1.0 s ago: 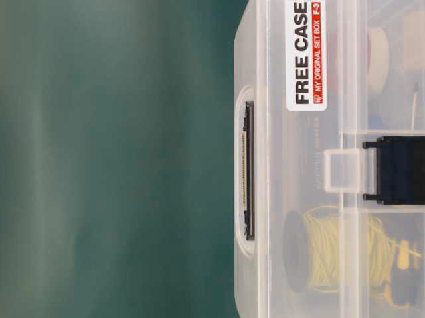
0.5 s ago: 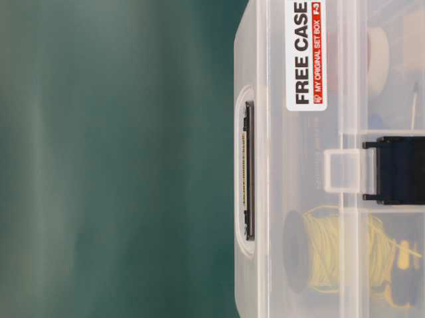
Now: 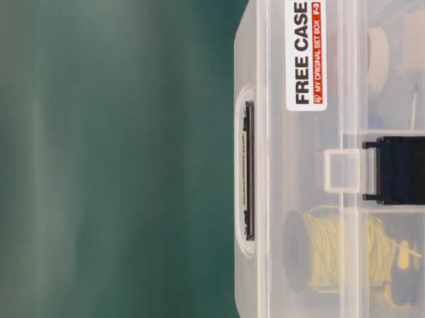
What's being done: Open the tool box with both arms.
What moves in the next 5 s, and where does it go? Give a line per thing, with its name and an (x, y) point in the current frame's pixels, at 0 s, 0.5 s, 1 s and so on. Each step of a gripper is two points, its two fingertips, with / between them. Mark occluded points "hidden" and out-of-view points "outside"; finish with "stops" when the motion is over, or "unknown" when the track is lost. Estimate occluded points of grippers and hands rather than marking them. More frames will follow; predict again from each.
translucent plastic tool box lid: (294, 164) (294, 164) (294, 164) (294, 163) (293, 163) (261, 163) (241, 163) (228, 164) (217, 165) (209, 167) (207, 169)
black robot gripper: outside outside outside outside outside outside outside outside outside (166, 7)/(172, 5) (175, 24)/(183, 22)

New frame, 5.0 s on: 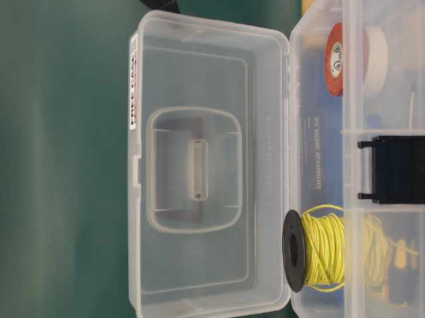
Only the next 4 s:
translucent plastic tool box lid: (207, 169) (208, 171) (218, 171) (231, 171) (235, 171) stops
black robot gripper: (175, 24)/(183, 22) (172, 33)/(181, 31) outside outside outside (173, 5)/(178, 4) outside outside outside

